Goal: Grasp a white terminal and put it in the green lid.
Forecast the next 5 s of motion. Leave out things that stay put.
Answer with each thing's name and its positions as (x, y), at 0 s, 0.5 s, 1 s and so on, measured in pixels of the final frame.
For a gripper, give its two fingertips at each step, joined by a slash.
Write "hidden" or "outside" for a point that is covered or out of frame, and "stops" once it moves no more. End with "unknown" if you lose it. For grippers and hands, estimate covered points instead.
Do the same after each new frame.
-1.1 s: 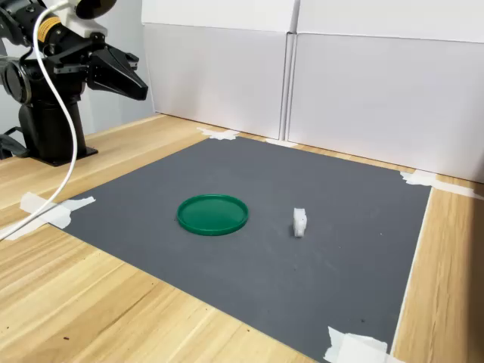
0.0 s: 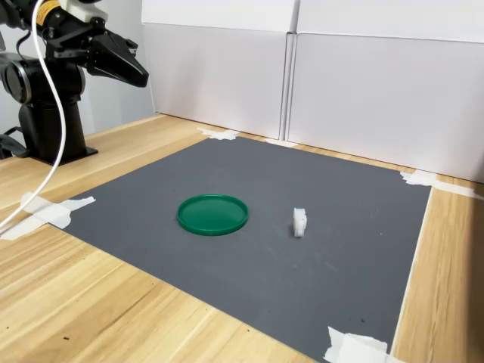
black robot gripper: (143, 83)/(147, 79) (161, 57)/(165, 52) (186, 46)/(191, 41) (213, 45)/(218, 40) (237, 64)/(240, 60) (263, 83)/(261, 80) (295, 100)/(282, 95) (313, 126)/(296, 112) (312, 167)/(297, 147) (311, 201)/(297, 175) (306, 223)/(293, 194)

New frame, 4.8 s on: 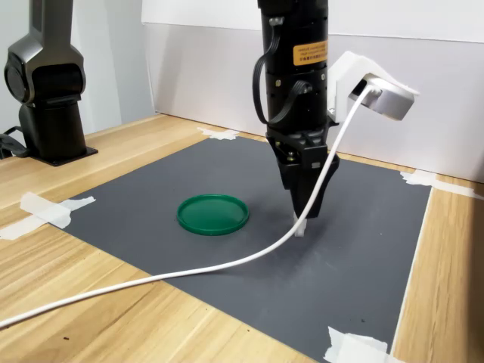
white terminal: (299, 222) (299, 222) hidden hidden hidden hidden hidden hidden (213, 202) stops
black robot gripper: (307, 217)/(294, 188) (304, 233)/(291, 202) (303, 237)/(292, 207) (302, 237)/(292, 211) (295, 209)/(289, 195) (277, 154)/(270, 147) (254, 174)/(249, 165) (231, 193)/(228, 183) (217, 199)/(215, 189) (235, 159)/(228, 154) outside

